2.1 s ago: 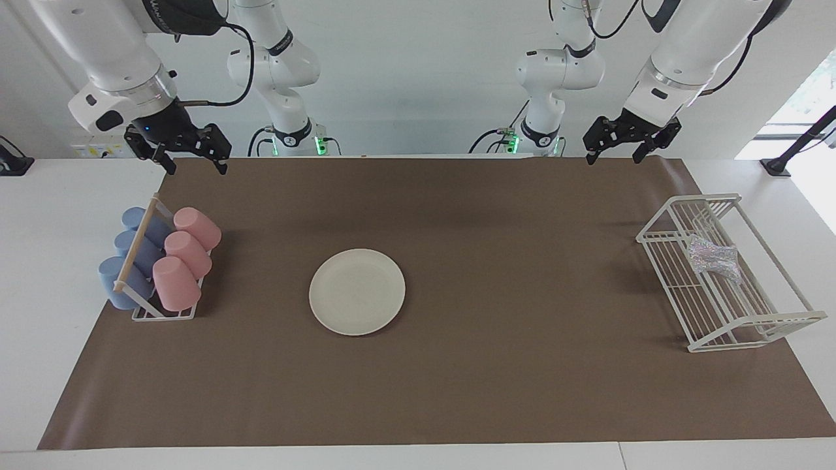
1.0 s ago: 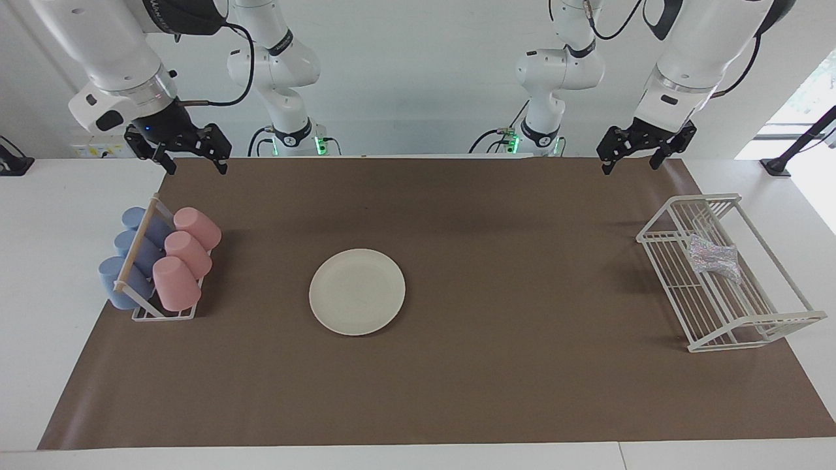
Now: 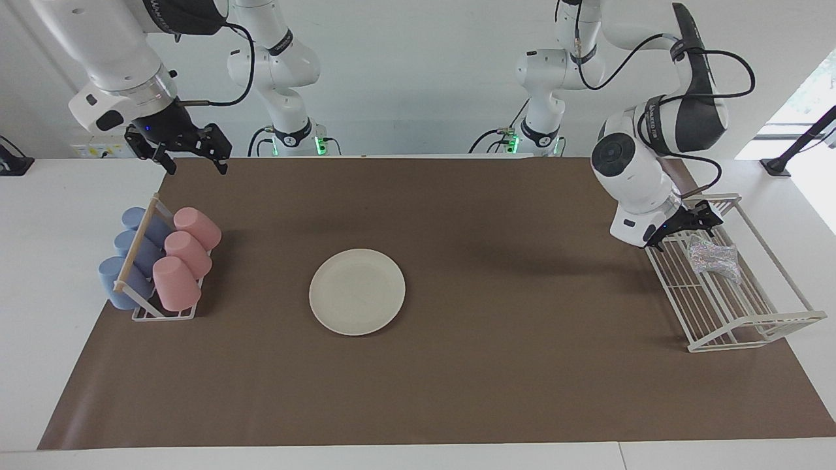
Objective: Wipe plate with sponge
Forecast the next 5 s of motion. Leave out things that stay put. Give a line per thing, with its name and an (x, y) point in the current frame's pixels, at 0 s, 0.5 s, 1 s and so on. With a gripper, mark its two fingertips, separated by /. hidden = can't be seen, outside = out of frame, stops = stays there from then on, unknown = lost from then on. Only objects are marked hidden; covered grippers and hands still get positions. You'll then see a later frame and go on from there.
silver mesh sponge: (713, 257) (713, 257) (715, 259) (713, 261) (678, 248) (586, 205) (521, 180) (473, 164) (436, 155) (423, 153) (423, 154)
robot's left gripper: (665, 247)/(711, 232) (682, 259)/(724, 242) (694, 258)/(716, 250) (704, 258)/(706, 257) (666, 235)/(668, 234) (590, 193)/(592, 193) (535, 167)/(536, 168) (485, 154)/(486, 155) (447, 145)/(447, 146) (435, 146)/(435, 147) (435, 147)/(436, 148)
robot's right gripper: (175, 171)/(222, 171) (187, 170)/(235, 171) (187, 170)/(235, 171) (187, 170)/(235, 170) (187, 169)/(234, 170) (191, 166)/(236, 172) (233, 152)/(267, 170) (291, 129)/(305, 159) (340, 112)/(349, 144) (393, 115)/(395, 145) (417, 133)/(416, 162)

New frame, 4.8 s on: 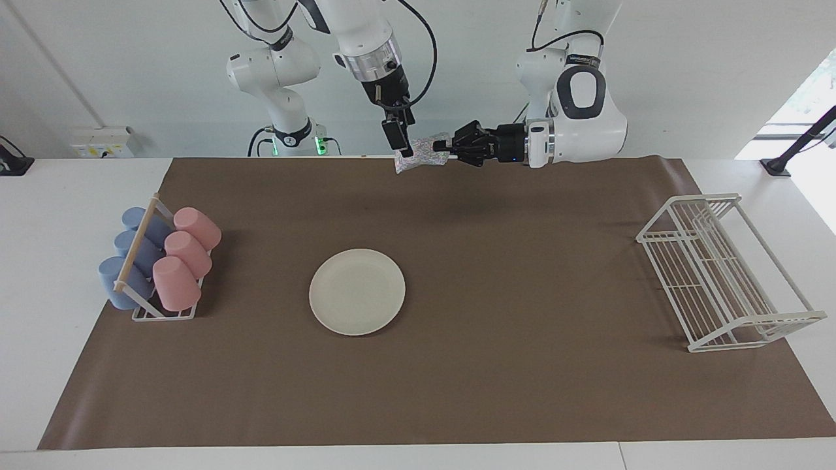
silver mesh sponge: (423, 154) (423, 154) (425, 155) (424, 156) (418, 165) (401, 220) (385, 265) (353, 286) (362, 288) stops
robot's left gripper: (435, 147)/(436, 148) (435, 147)/(436, 148) (436, 147)/(437, 148) (436, 146)/(436, 148) (439, 142)/(444, 157) (473, 161)/(487, 182) (514, 189)/(538, 202) (542, 201)/(572, 210) (545, 204)/(576, 211) stops
robot's right gripper: (411, 126)/(409, 156) (417, 136)/(415, 164) (420, 143)/(419, 159) (420, 152)/(420, 155) (420, 152)/(420, 155) (395, 221)/(395, 223) (380, 269)/(381, 271) (347, 287)/(348, 289) (350, 289)/(351, 291) (365, 289)/(366, 291) (342, 297)/(343, 299)

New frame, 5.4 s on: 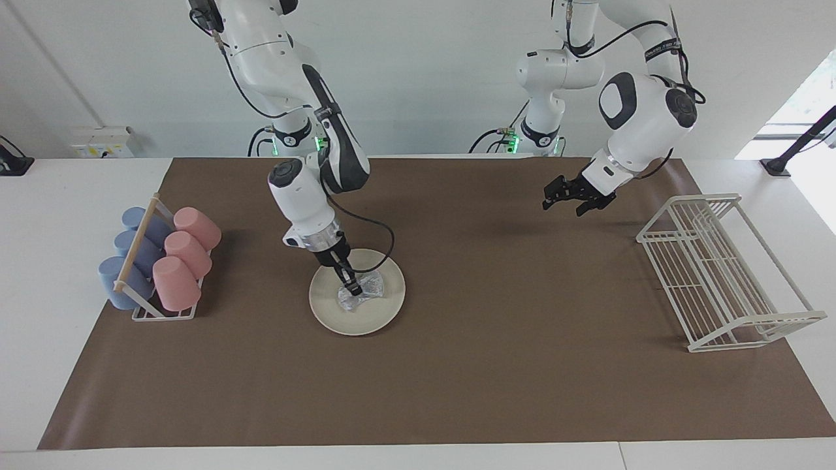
silver mesh sponge: (361, 291) (377, 286) (407, 241) (433, 196) (442, 166) (441, 167) (441, 167) (441, 167) (447, 173) (467, 188) (512, 205)
robot's left gripper: (545, 208)/(576, 214) (546, 208)/(577, 214) (538, 208)/(566, 212) (505, 192)/(521, 200) (492, 163)/(498, 176) (464, 146)/(471, 164) (456, 151)/(462, 168) (452, 159)/(453, 160) (457, 161)/(457, 162) (474, 181)/(475, 181) (511, 200)/(513, 200)
robot's right gripper: (356, 292)/(357, 294) (371, 286)/(372, 288) (396, 251)/(396, 254) (433, 192)/(434, 195) (438, 164)/(438, 167) (437, 165)/(437, 168) (437, 165)/(437, 168) (437, 165)/(437, 168) (417, 152)/(425, 169) (336, 153)/(365, 175) (249, 168)/(288, 182)

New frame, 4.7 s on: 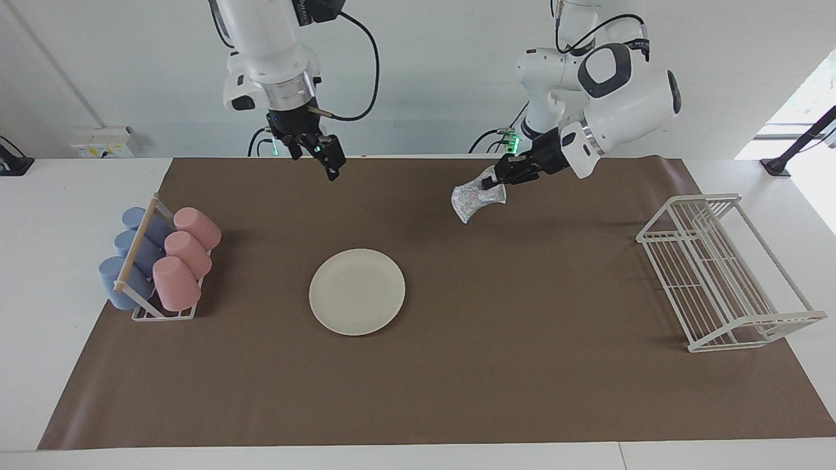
silver mesh sponge: (478, 196) (539, 212) (607, 215) (685, 222) (731, 235) (725, 251) (721, 258) stops
robot's left gripper: (487, 187)/(489, 187) (535, 203)/(537, 203) (608, 201)/(611, 201) (679, 210)/(682, 208) (720, 223)/(722, 222) (711, 246)/(713, 245) (709, 252)/(711, 250) (699, 259)/(721, 247) (683, 264)/(722, 243) (660, 252)/(701, 230) (625, 208)/(664, 196)
robot's right gripper: (295, 160)/(329, 178) (223, 174)/(265, 183) (178, 182)/(224, 182) (172, 183)/(221, 179) (158, 182)/(207, 179) stops

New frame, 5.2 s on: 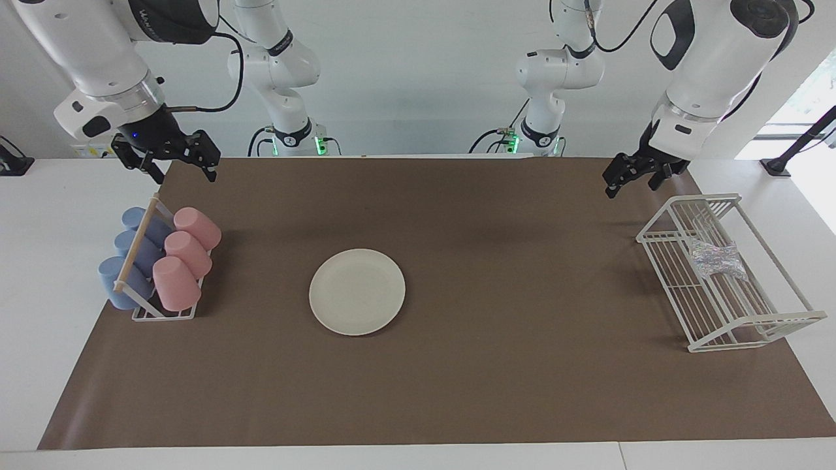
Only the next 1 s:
robot's left gripper: (612, 194)/(652, 187) (596, 175)/(636, 171) (602, 176)/(643, 171)

